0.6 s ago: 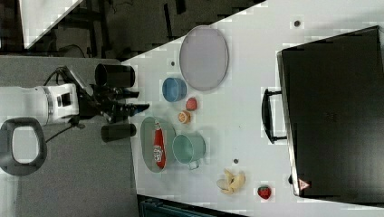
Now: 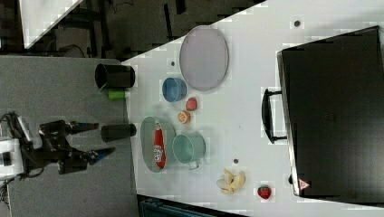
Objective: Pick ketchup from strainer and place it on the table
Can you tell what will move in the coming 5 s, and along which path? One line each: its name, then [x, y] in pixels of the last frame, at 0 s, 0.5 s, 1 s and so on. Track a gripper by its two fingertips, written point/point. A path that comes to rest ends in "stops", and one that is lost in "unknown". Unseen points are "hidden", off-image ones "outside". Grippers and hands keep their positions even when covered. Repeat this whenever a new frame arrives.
red ketchup bottle: [159, 147] [159, 147] [159, 147] [159, 147] [159, 147] [159, 147] [158, 146] [157, 144] [146, 135] [135, 126] [123, 117]
black robot gripper: [99, 126]/[115, 149] [103, 137]/[117, 152] [107, 148]/[118, 154] [114, 157]/[122, 156] [141, 157]/[148, 156] [157, 157]/[163, 156] [159, 156]/[164, 156] [158, 154]/[162, 154] [148, 147]/[152, 147] [138, 139]/[142, 140] [127, 132]/[131, 132]

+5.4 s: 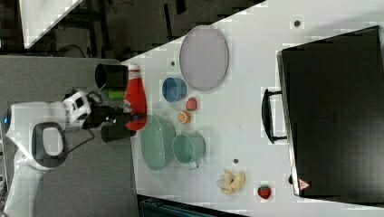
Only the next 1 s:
red ketchup bottle: [136, 99] [169, 104] [203, 110]
black robot gripper: [137, 116]/[143, 118] [170, 121]/[174, 124] [202, 126]/[206, 130]

